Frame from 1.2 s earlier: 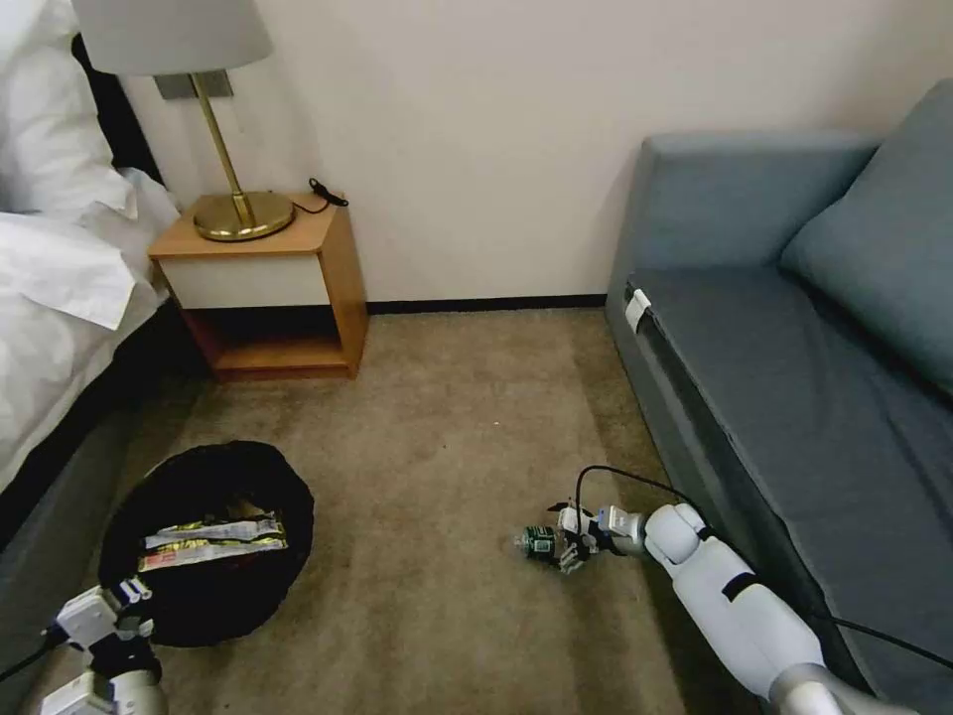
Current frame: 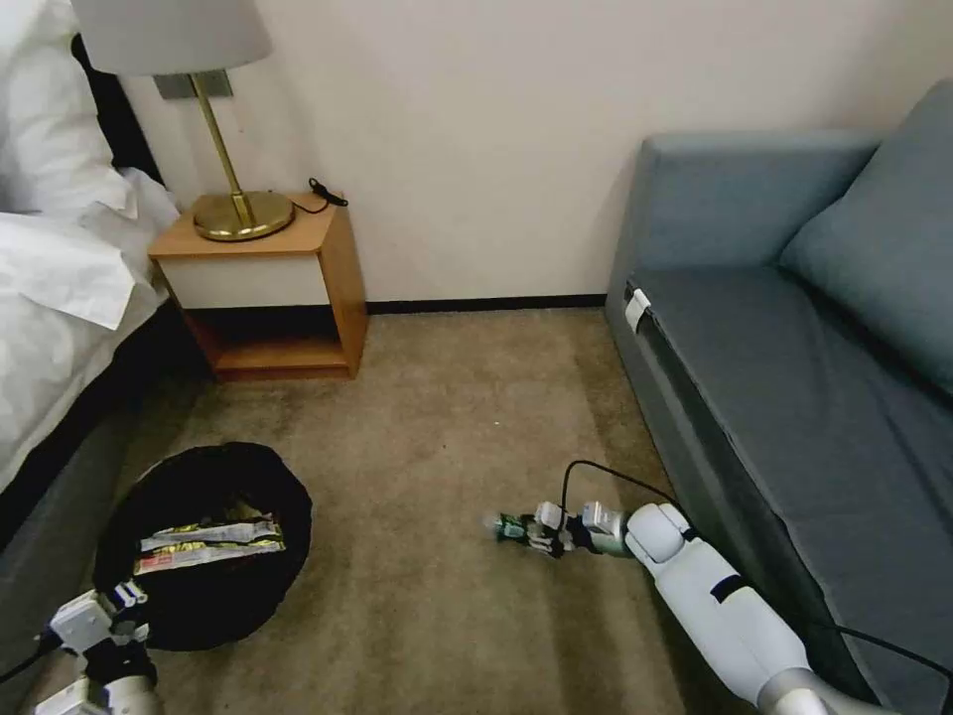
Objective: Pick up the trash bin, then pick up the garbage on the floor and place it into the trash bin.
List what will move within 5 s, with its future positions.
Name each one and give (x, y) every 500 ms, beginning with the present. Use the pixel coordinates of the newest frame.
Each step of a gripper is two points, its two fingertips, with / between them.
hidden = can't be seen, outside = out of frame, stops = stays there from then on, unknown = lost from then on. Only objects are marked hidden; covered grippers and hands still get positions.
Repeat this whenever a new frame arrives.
trash bin with black liner: (203, 547) (210, 546) (217, 545) (223, 536) (228, 527) (234, 531) (224, 534) (217, 527) (219, 514) (220, 502) (239, 494)
plastic bottle with green label: (517, 529) (421, 504) (326, 480) (264, 494) (203, 508) (224, 525) (230, 548) (236, 546) (244, 530) (252, 514) hidden
silver and yellow wrappers: (210, 544) (217, 543) (223, 542) (222, 537) (220, 532) (239, 520) (249, 517) (249, 515) (250, 506) (251, 498) (267, 487)
robot's left gripper: (114, 557)/(117, 556) (121, 555)/(123, 554) (131, 553)/(134, 552) (144, 547)/(146, 545) (142, 538)/(144, 537) (150, 538)/(152, 537) (149, 556)/(151, 555) (142, 542)/(143, 540) (163, 546)/(164, 544) (161, 564)/(162, 562) (212, 563)/(213, 562)
robot's right gripper: (517, 523)/(514, 537) (448, 493)/(444, 509) (328, 476)/(319, 495) (198, 485)/(183, 505) (214, 508)/(201, 527) (246, 497)/(219, 534) (270, 477)/(226, 541) (306, 407)/(263, 463) (410, 390)/(374, 434) (433, 400)/(397, 442) (428, 440)/(394, 487)

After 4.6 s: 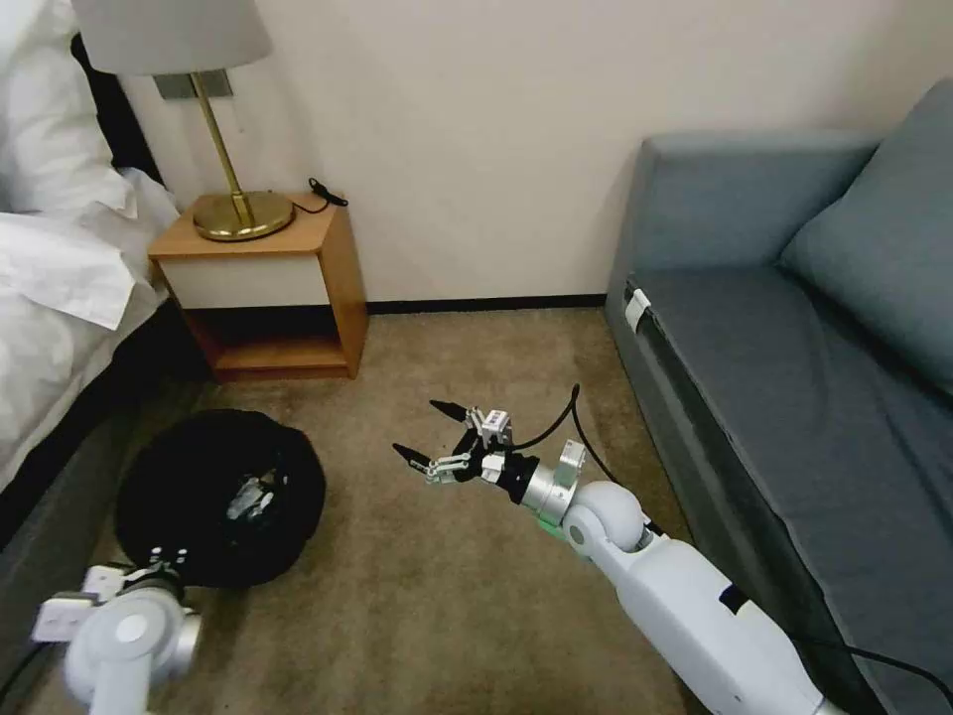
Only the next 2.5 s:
trash bin with black liner: (220, 499) (244, 493) (268, 487) stops
silver and yellow wrappers: (252, 496) (271, 485) (290, 474) stops
robot's left gripper: (170, 560)/(170, 558) (213, 562)/(215, 554) (197, 548)/(212, 506) (111, 513)/(162, 456) (150, 427)/(229, 416) (177, 434)/(255, 429)
robot's right gripper: (434, 403)/(398, 445) (428, 441)/(394, 489) (435, 451)/(400, 497) (476, 411)/(430, 439) (555, 401)/(499, 410) (566, 412)/(508, 416)

